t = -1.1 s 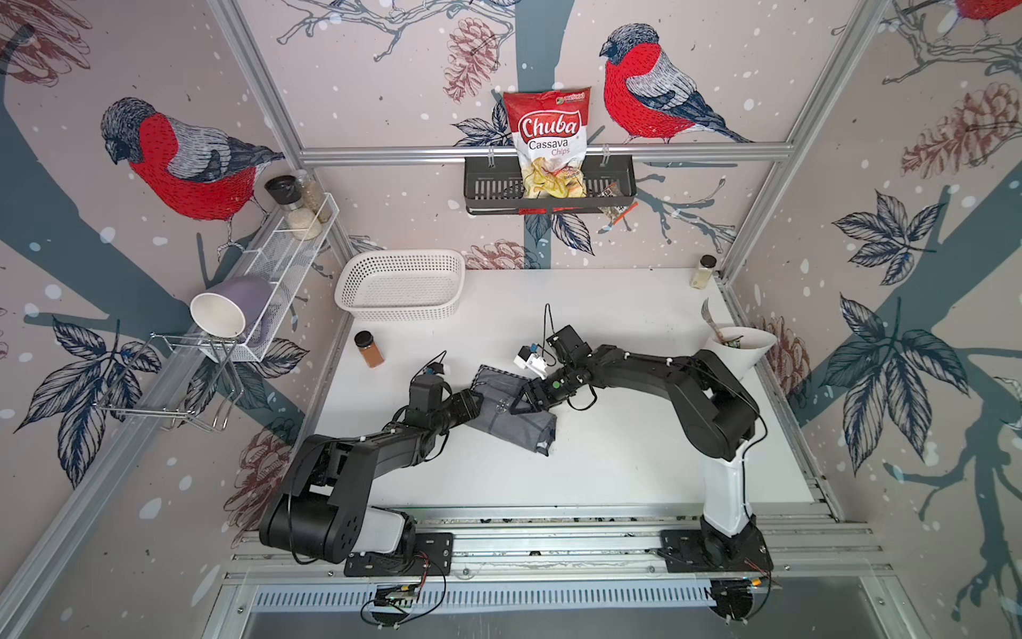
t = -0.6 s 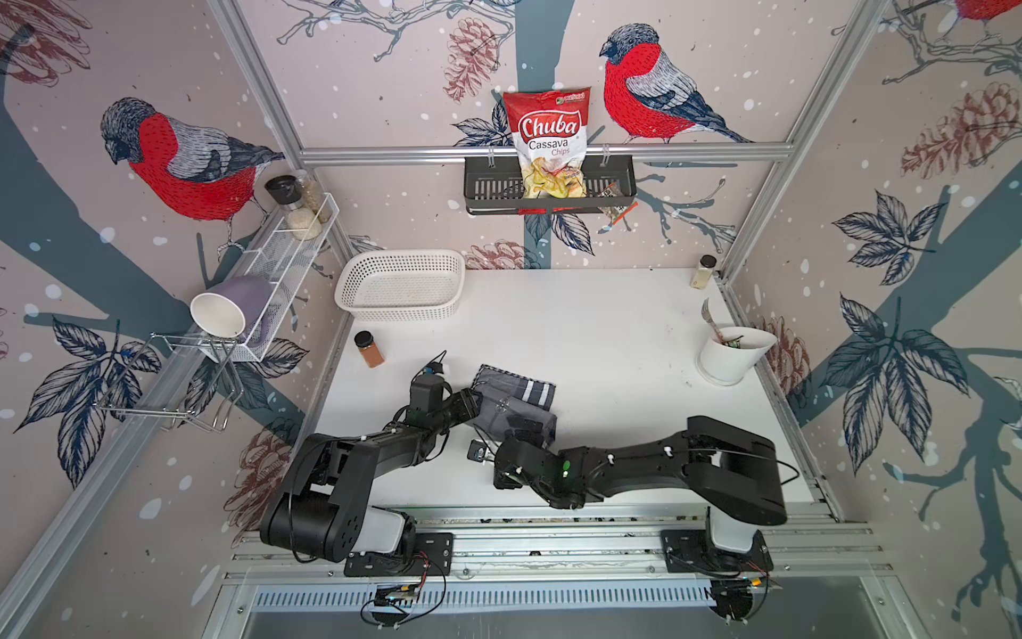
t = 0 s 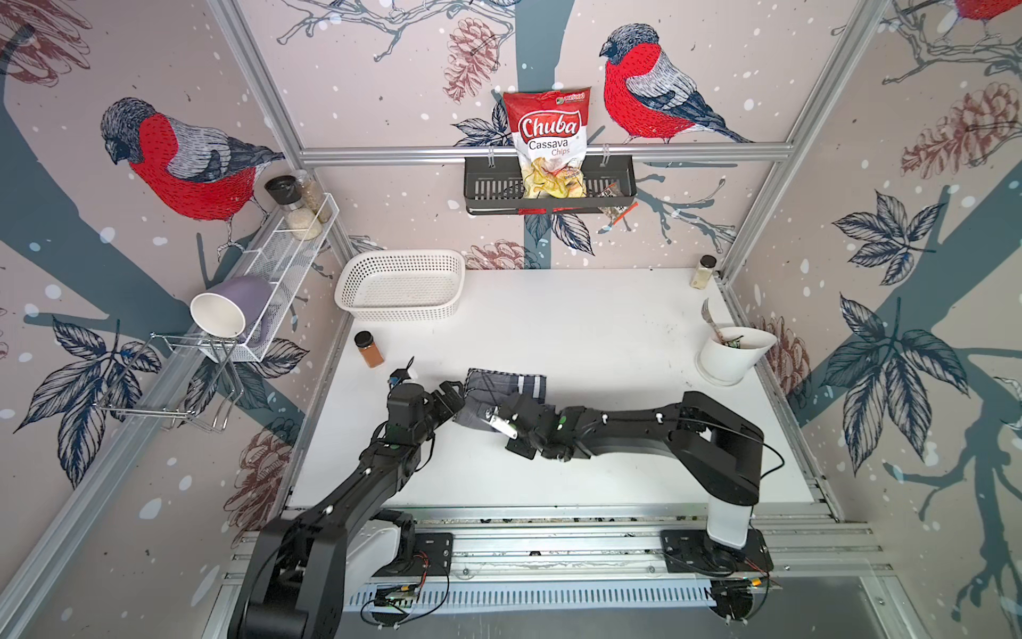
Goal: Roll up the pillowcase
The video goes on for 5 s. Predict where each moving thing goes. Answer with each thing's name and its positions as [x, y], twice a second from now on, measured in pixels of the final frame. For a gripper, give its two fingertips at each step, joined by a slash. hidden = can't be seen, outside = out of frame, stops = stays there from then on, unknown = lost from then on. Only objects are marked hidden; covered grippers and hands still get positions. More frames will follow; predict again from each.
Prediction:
grey striped pillowcase: [500, 401] [499, 400] [498, 399] [499, 396] [500, 393] [501, 380] [498, 332] [473, 280] [430, 250] [408, 266] [398, 280]
robot's left gripper: [433, 404]/[457, 384] [432, 409]/[454, 386] [445, 406]/[466, 385] [467, 411]/[484, 395] [489, 401]/[498, 392] [496, 395]/[496, 394] [498, 365]/[498, 364] [459, 275]/[459, 274] [431, 252]/[431, 251] [405, 259]/[405, 257] [388, 279]/[402, 252]
robot's right gripper: [510, 426]/[511, 425] [496, 411]/[497, 411] [505, 397]/[506, 398] [510, 387]/[510, 388] [513, 386]/[513, 391] [531, 377]/[539, 392] [573, 373]/[593, 379] [595, 364]/[624, 360] [602, 371]/[632, 365] [600, 370]/[631, 363] [602, 353]/[637, 347]

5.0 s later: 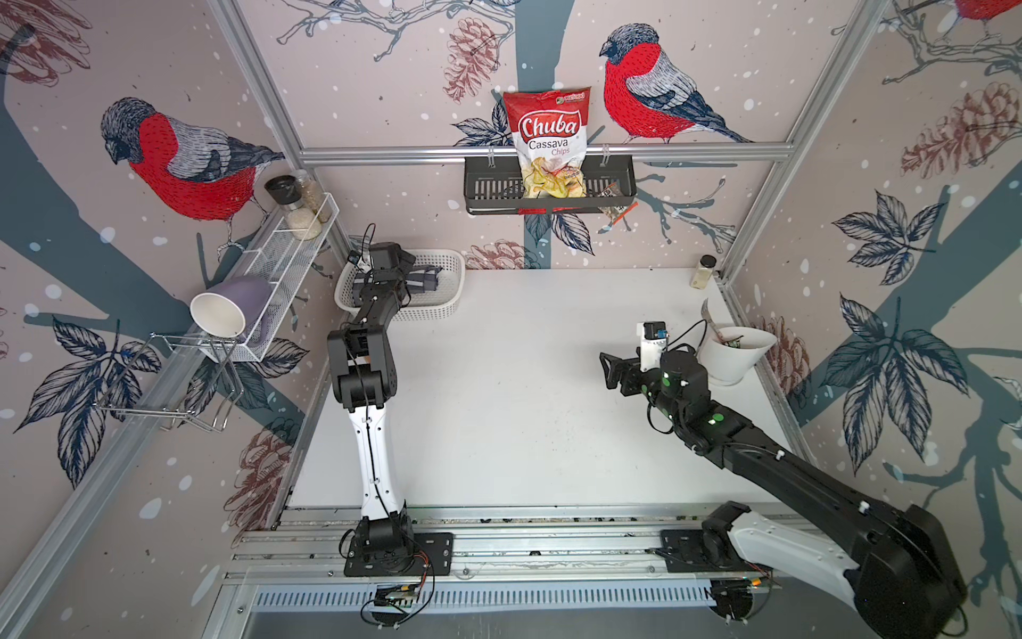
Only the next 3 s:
robot's left gripper: [388, 279]/[402, 252] [447, 290]/[475, 274] [410, 360]/[449, 353] [373, 387]/[411, 375] [379, 372]/[416, 364] [379, 378]/[418, 369] [389, 359]/[426, 353]
robot's right gripper: [602, 353]/[637, 347] [619, 325]/[657, 326] [685, 349]/[725, 364] [691, 371]/[730, 386] [687, 359]/[726, 370] [669, 365]/[709, 368] [678, 351]/[717, 358]

